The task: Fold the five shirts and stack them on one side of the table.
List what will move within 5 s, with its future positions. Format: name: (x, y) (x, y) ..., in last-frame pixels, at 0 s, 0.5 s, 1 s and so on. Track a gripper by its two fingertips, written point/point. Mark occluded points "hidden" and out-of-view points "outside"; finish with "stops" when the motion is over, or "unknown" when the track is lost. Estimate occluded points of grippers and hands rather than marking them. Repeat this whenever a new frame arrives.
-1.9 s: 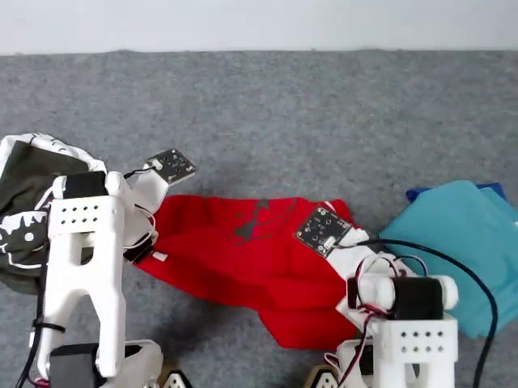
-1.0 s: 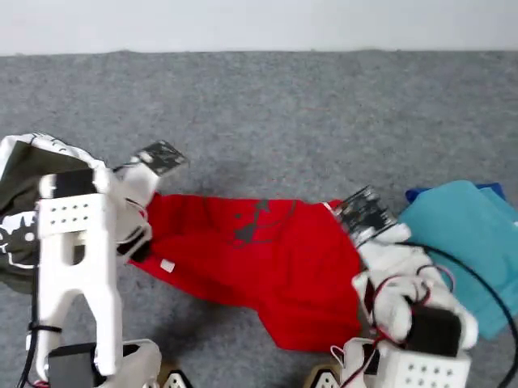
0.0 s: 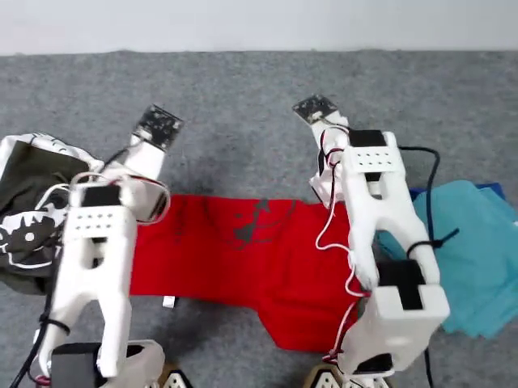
red shirt: (253, 261) (253, 261) (254, 260) (256, 259) (256, 259) (257, 258) (271, 253) (277, 251) stops
left gripper: (154, 217)/(134, 218) (162, 221)/(141, 220) (166, 224)/(146, 223) (166, 226)/(147, 226) (165, 224)/(149, 224) (167, 217)/(152, 217) (167, 214)/(152, 214) (167, 197)/(153, 197) (168, 183)/(153, 184) (164, 178)/(149, 179) (190, 178)/(173, 178)
right gripper: (321, 199)/(334, 194) (317, 204)/(332, 200) (333, 202)/(347, 198) (371, 198)/(384, 196) (337, 204)/(350, 200) (333, 212)/(346, 209) (363, 211)/(376, 210) (375, 209)/(388, 209) (378, 207)/(392, 206) (366, 206)/(380, 204) (359, 209)/(372, 205)

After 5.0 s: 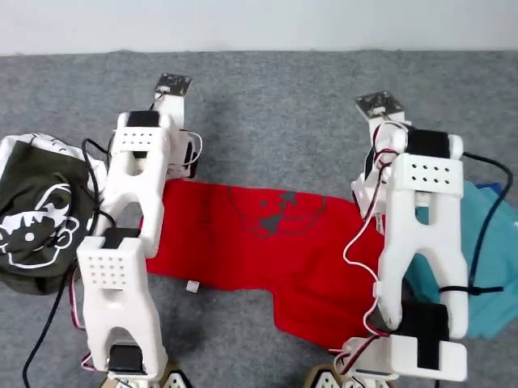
red shirt: (278, 250) (278, 250) (278, 248) (278, 248) (278, 247) (273, 246) stops
left gripper: (190, 178)/(173, 178) (186, 180)/(170, 180) (168, 179)/(153, 180) (175, 189)/(157, 187) (182, 198)/(162, 194) (168, 189)/(146, 187) (151, 179)/(130, 179) (116, 163)/(99, 166) (105, 155)/(89, 158) (145, 173)/(128, 172) (185, 192)/(167, 187)
right gripper: (359, 209)/(372, 205) (325, 247)/(338, 242) (317, 249)/(330, 245) (319, 247)/(332, 243) (321, 246)/(333, 242) (325, 244)/(338, 240) (326, 243)/(339, 239) (326, 243)/(339, 239) (327, 241)/(340, 237) (333, 230)/(345, 226) (338, 219)/(351, 215)

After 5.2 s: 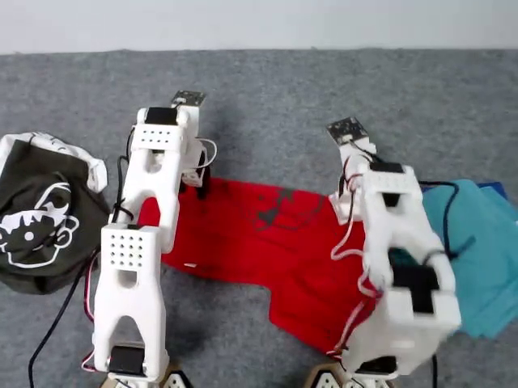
red shirt: (271, 247) (272, 242) (277, 225) stops
left gripper: (202, 199)/(182, 192) (198, 193)/(179, 187) (185, 170)/(168, 167) (185, 174)/(167, 171) (184, 196)/(165, 190) (184, 198)/(165, 192) (182, 171)/(165, 169) (172, 146)/(154, 147) (162, 141)/(144, 143) stops
right gripper: (340, 215)/(353, 211) (337, 203)/(350, 199) (344, 172)/(357, 168) (354, 178)/(366, 174) (345, 250)/(356, 244) (339, 302)/(349, 294) (335, 320)/(344, 310) (332, 319)/(339, 307) (326, 322)/(331, 306) (325, 314)/(328, 304) (326, 298)/(328, 294)

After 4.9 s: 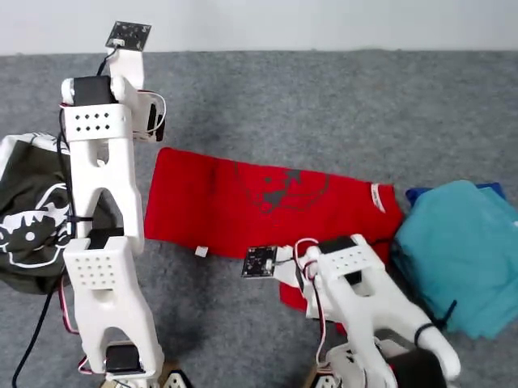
red shirt: (279, 224) (275, 217) (272, 211) (271, 207) (270, 203) (270, 208) (271, 208) (277, 208) (290, 207) (315, 210) (322, 208)
left gripper: (159, 141)/(142, 143) (159, 141)/(142, 143) (160, 141)/(143, 144) (160, 145)/(143, 147) (161, 149)/(144, 150) (168, 170)/(145, 168) (176, 193)/(151, 188) (192, 198)/(175, 193) (224, 181)/(217, 179) (310, 199)/(306, 196) (315, 177)/(311, 175)
right gripper: (325, 306)/(328, 302) (326, 270)/(329, 266) (327, 238)/(330, 234) (330, 222)/(333, 218) (332, 206)/(336, 202) (332, 210)/(346, 199) (332, 219)/(346, 208) (336, 225)/(350, 213) (346, 226)/(360, 215) (391, 229)/(406, 225) (400, 237)/(415, 234)

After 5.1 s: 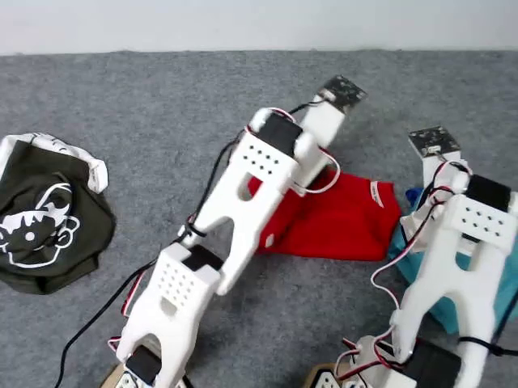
red shirt: (322, 207) (329, 205) (330, 210) (330, 211) (330, 211) (329, 210) (329, 210) (331, 211) (331, 211) (331, 211) (348, 203)
left gripper: (311, 171)/(307, 168) (352, 171)/(348, 168) (372, 202)/(366, 197) (382, 197)/(360, 182) (298, 192)/(277, 183) (291, 195)/(270, 184) (292, 195)/(270, 184) (292, 195)/(270, 184) (292, 195)/(270, 184) (299, 164)/(274, 155) (302, 150)/(276, 140)
right gripper: (399, 239)/(414, 236) (406, 242)/(422, 239) (419, 245)/(435, 243) (419, 245)/(435, 243) (350, 209)/(367, 203) (283, 218)/(301, 207) (319, 225)/(336, 217) (355, 234)/(373, 230) (373, 220)/(393, 218) (360, 206)/(378, 204) (372, 194)/(386, 193)

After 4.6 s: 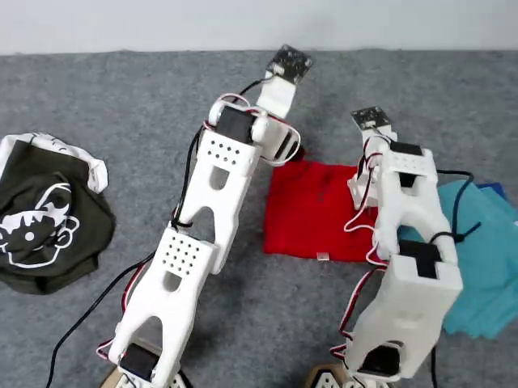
red shirt: (331, 211) (353, 201) (375, 190) (411, 202) (458, 238) (475, 251) stops
left gripper: (300, 156)/(275, 147) (302, 148)/(276, 138) (304, 140)/(277, 130) (305, 136)/(278, 124) (305, 137)/(278, 125) (321, 128)/(290, 117) (338, 222)/(318, 206) (316, 309)/(310, 287) (300, 320)/(298, 297) stops
right gripper: (356, 203)/(373, 200) (376, 192)/(389, 191) (397, 181)/(404, 181) (441, 199)/(445, 200) (501, 248)/(503, 251) (516, 263)/(516, 271) (469, 247)/(477, 256) (416, 248)/(431, 251) (401, 255)/(419, 255) stops

